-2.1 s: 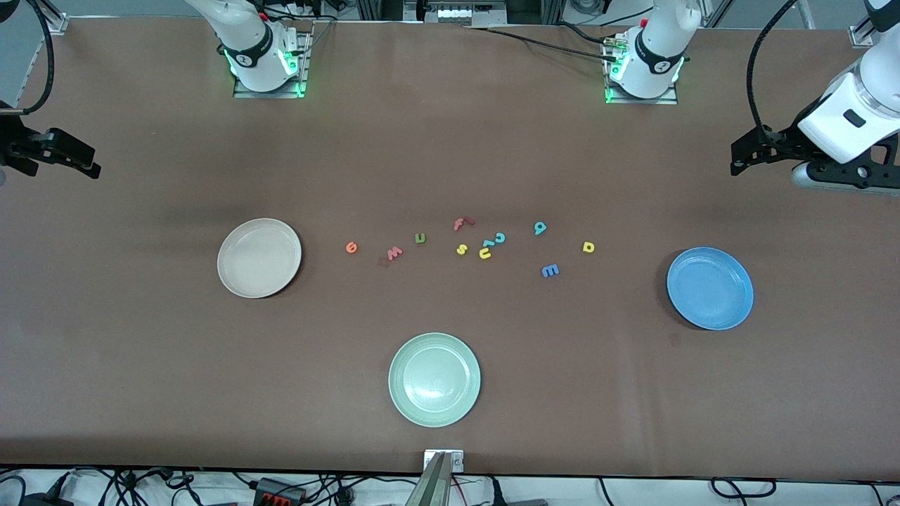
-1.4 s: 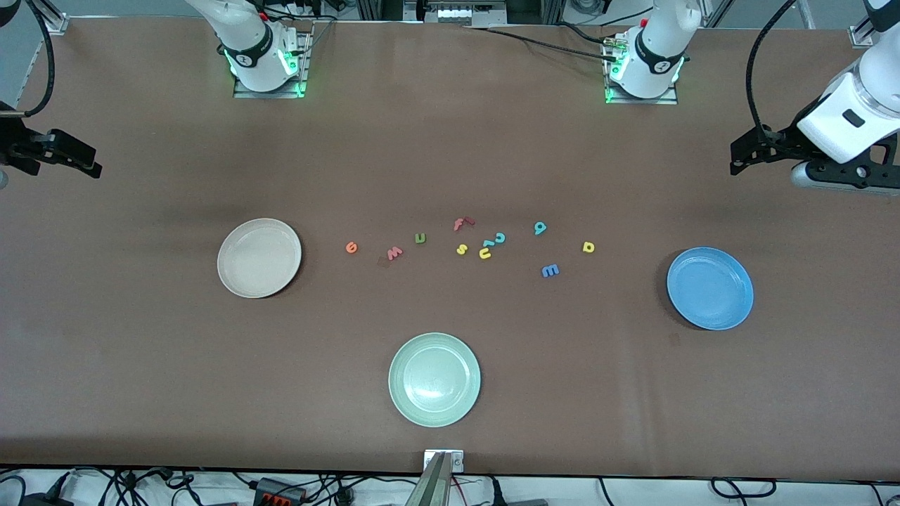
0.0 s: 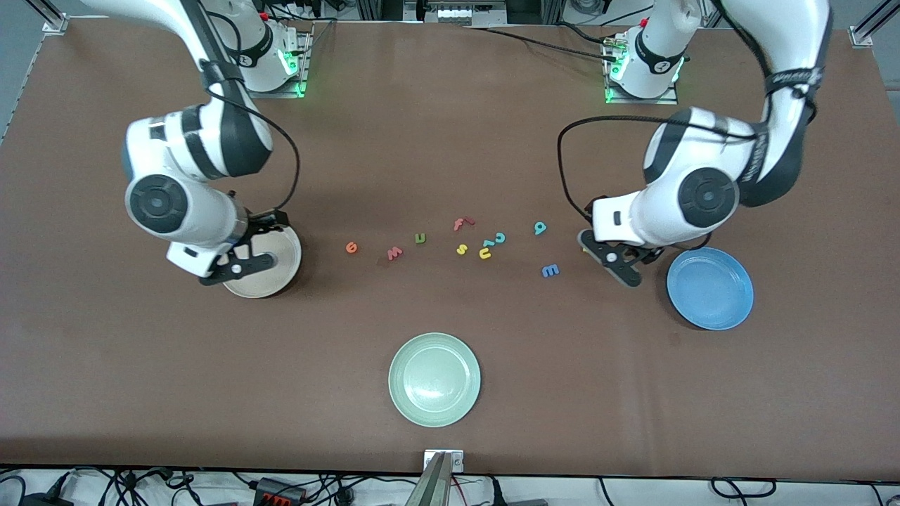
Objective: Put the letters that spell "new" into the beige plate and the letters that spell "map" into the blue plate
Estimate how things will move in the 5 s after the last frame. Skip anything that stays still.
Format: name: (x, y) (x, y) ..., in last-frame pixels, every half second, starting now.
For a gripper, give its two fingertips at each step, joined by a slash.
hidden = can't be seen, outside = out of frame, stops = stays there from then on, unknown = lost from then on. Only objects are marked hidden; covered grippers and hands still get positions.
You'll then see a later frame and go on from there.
blue letter m: (550, 270) (550, 270) (550, 270) (550, 270) hidden hidden hidden hidden hidden (690, 273) (690, 273)
robot's left gripper: (594, 220)/(626, 250) (548, 238)/(567, 270) (546, 251)/(557, 280) (546, 256)/(554, 280) (550, 266)/(553, 276) (620, 271)/(626, 281) (705, 267)/(714, 274) (690, 259)/(701, 266) (679, 248)/(713, 265) (595, 240)/(633, 249) (576, 238)/(609, 245)
robot's right gripper: (235, 239)/(277, 227) (301, 254)/(337, 237) (328, 258)/(356, 244) (338, 261)/(361, 249) (342, 259)/(365, 247) (342, 255)/(363, 244) (346, 251)/(356, 246) (308, 258)/(319, 255) (251, 256)/(262, 255) (253, 261)/(280, 257) (324, 254)/(362, 246)

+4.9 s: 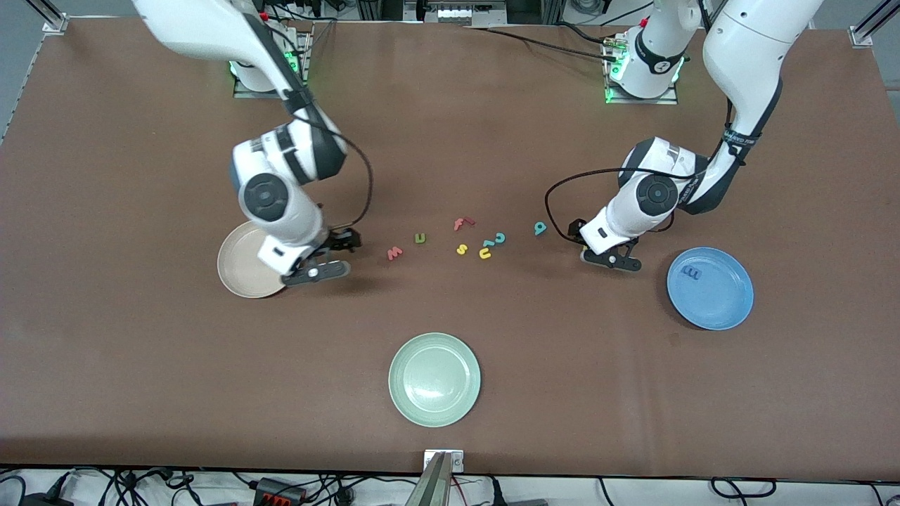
robot's left gripper: (576, 237)/(611, 244) (580, 243)/(602, 247) (586, 247)/(597, 249) (619, 249)/(631, 252) (717, 263)/(729, 268) (711, 272)/(735, 281) (654, 250)/(693, 267) (552, 224)/(588, 239) (530, 210)/(557, 232) (535, 219)/(550, 234) (538, 228)/(545, 236)
robot's right gripper: (310, 257)/(348, 250) (385, 240)/(414, 236) (411, 238)/(436, 235) (410, 240)/(434, 237) (411, 241)/(431, 239) (416, 248)/(426, 247) (373, 259)/(383, 260) (289, 254)/(300, 255) (274, 251)/(285, 252) (269, 255)/(300, 257) (324, 257)/(361, 266)

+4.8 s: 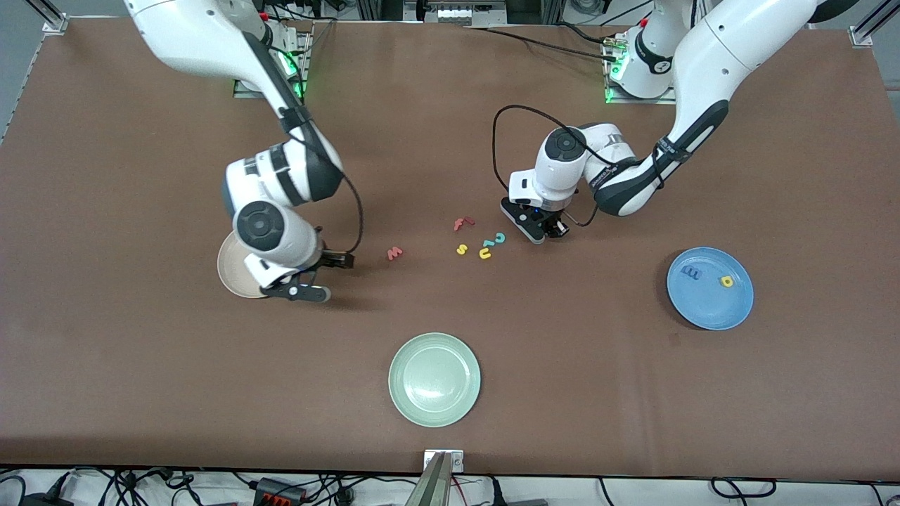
red letter w: (394, 253) hidden hidden hidden hidden hidden hidden hidden hidden (250, 253) (245, 254)
robot's left gripper: (535, 226)/(544, 234) (574, 251)/(583, 258) (665, 280)/(674, 289) (706, 283)/(716, 291) (688, 279)/(718, 302) (708, 254)/(753, 275) (692, 222)/(743, 237) (751, 206)/(808, 206) (737, 203)/(791, 201) (746, 190)/(802, 192) (747, 190)/(803, 194)
robot's right gripper: (302, 260)/(341, 264) (362, 251)/(394, 268) (387, 245)/(413, 267) (384, 249)/(404, 274) (385, 249)/(403, 273) (389, 253)/(402, 270) (394, 259)/(400, 267) (361, 267)/(370, 274) (272, 268)/(283, 272) (238, 257)/(248, 259) (237, 258)/(250, 259)

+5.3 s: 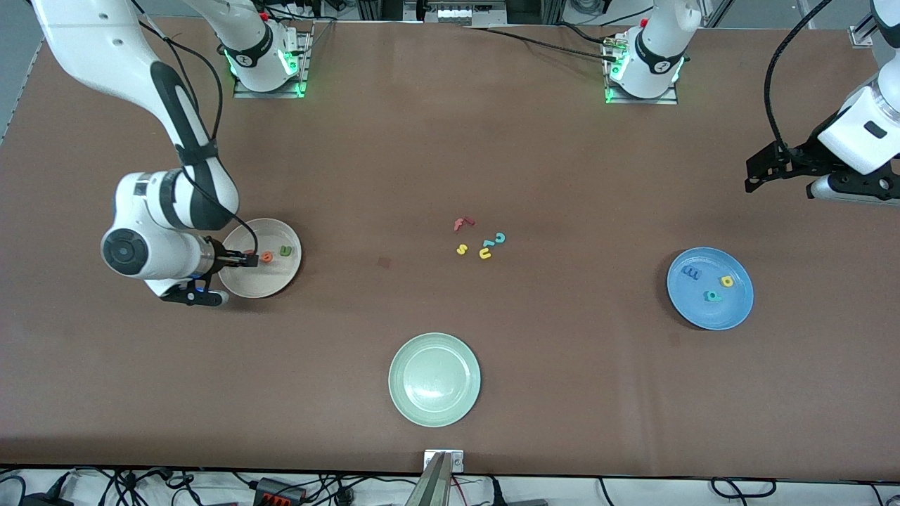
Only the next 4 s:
robot's right gripper: (221, 257)/(251, 261) (157, 239)/(202, 243) (64, 227)/(117, 232) (6, 215)/(65, 219) (17, 197)/(74, 200) (40, 169)/(93, 172) stops

